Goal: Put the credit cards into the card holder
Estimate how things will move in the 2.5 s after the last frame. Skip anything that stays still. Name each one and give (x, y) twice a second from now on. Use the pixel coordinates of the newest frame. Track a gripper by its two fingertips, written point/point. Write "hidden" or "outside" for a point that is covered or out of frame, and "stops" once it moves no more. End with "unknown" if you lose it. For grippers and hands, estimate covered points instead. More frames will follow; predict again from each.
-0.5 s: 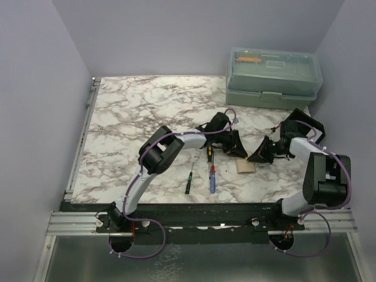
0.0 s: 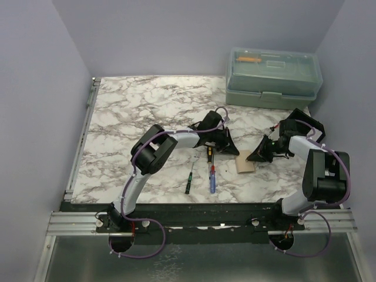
robot's left gripper: (239, 153)/(239, 153) (238, 155)/(238, 155) (239, 155)/(239, 155) (238, 155)/(238, 155) (239, 150)/(240, 149) (230, 139)/(240, 138)
robot's right gripper: (248, 159)/(248, 159) (245, 157)/(245, 157) (243, 160)/(243, 160) (240, 159)/(240, 159) (241, 157)/(241, 158) (256, 128)/(262, 133)

